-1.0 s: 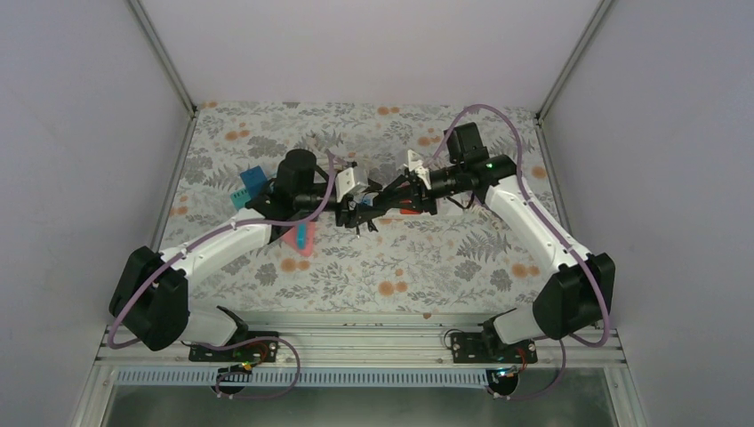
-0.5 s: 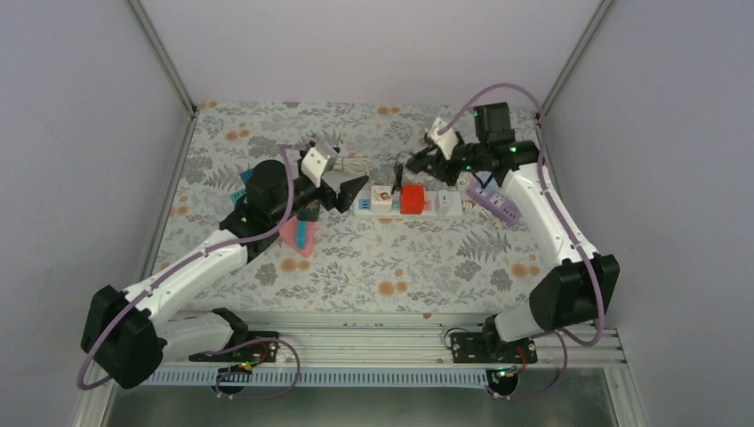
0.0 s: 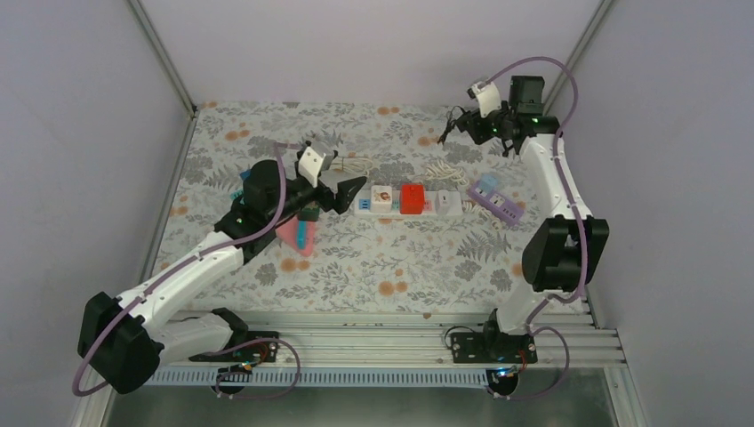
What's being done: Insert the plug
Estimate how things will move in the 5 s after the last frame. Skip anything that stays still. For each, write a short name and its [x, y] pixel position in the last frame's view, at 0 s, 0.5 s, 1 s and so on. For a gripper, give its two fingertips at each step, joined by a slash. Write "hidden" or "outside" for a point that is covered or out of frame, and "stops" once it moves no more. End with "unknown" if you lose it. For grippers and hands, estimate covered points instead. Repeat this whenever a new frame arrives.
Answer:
black plug adapter with cord: [465, 121] [489, 159] [496, 171] [501, 178] [504, 184] [504, 187] [503, 189] [502, 190] [499, 191] [495, 192] [493, 192]
robot's left gripper: [337, 153]/[365, 179] [343, 160]/[369, 184] [343, 164]/[367, 189] stops
robot's right gripper: [462, 121]/[470, 117] [488, 157]/[496, 154] [494, 176]/[503, 173] [503, 178]/[511, 174] [499, 185]/[507, 181] [497, 189]/[505, 185] [498, 189]/[506, 186] [501, 191]/[508, 187] [496, 191]/[503, 187] [491, 192]/[497, 188] [488, 192]/[495, 187]

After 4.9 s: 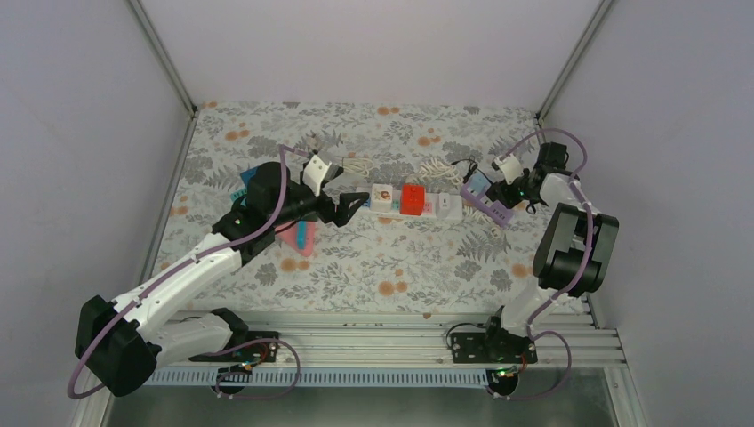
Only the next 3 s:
robot's left gripper: [343, 170]/[368, 195] [342, 170]/[368, 195] [341, 169]/[367, 194] [336, 170]/[364, 194] [307, 161]/[343, 173] [228, 165]/[273, 161] [177, 186]/[225, 175]
robot's right gripper: [489, 192]/[496, 188] [485, 194]/[492, 188] [482, 189]/[488, 184] [480, 189]/[497, 180] [495, 143]/[528, 139] [490, 146]/[513, 161] [521, 166]/[551, 185]

